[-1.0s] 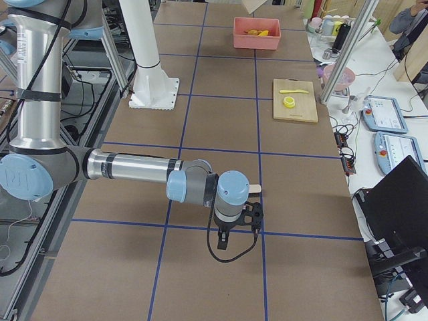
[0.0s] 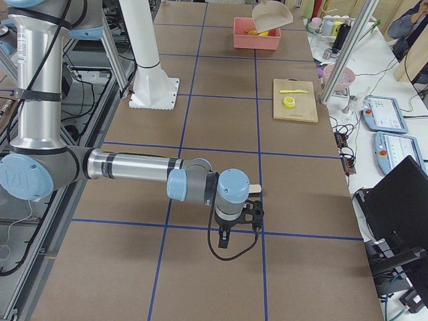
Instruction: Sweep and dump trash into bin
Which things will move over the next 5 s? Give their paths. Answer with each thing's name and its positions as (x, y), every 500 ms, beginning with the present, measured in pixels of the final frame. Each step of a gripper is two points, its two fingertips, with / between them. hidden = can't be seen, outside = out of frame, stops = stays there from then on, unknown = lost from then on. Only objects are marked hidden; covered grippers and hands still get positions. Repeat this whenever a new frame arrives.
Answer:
beige dustpan: (272, 15) (256, 36) (245, 53) (241, 61) (239, 65) stops
robot's left gripper: (260, 2)/(255, 4) (250, 28)/(245, 28) (244, 44)/(240, 43) (244, 51)/(239, 51) (240, 56)/(236, 55) (244, 56)/(234, 55) (255, 43)/(242, 44) (262, 21)/(252, 27) (260, 10)/(257, 17) (244, 1)/(245, 6) outside/(233, 1)

